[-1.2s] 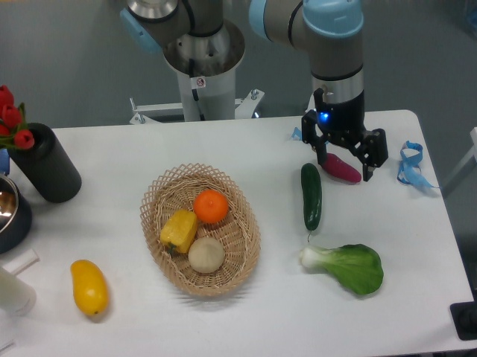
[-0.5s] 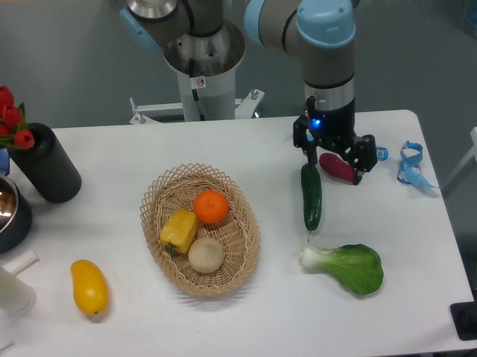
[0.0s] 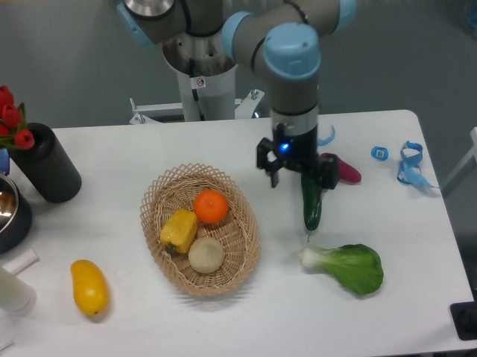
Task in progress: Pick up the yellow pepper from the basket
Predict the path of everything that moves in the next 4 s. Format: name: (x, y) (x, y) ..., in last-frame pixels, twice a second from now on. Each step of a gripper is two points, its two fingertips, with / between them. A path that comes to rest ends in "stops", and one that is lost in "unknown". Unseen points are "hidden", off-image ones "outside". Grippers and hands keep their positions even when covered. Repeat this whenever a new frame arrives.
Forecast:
yellow bell pepper: (179, 231) (179, 231) (179, 231) (178, 231) (176, 231) (175, 230) (182, 231) (205, 230) (225, 228)
gripper: (320, 197)/(278, 184) (254, 221)/(214, 208) (195, 237)/(157, 223) (188, 237)/(152, 222) (189, 234)/(154, 219) (188, 233)/(163, 223) (189, 235)/(176, 230) (212, 235)/(198, 230) (243, 229)/(227, 225)

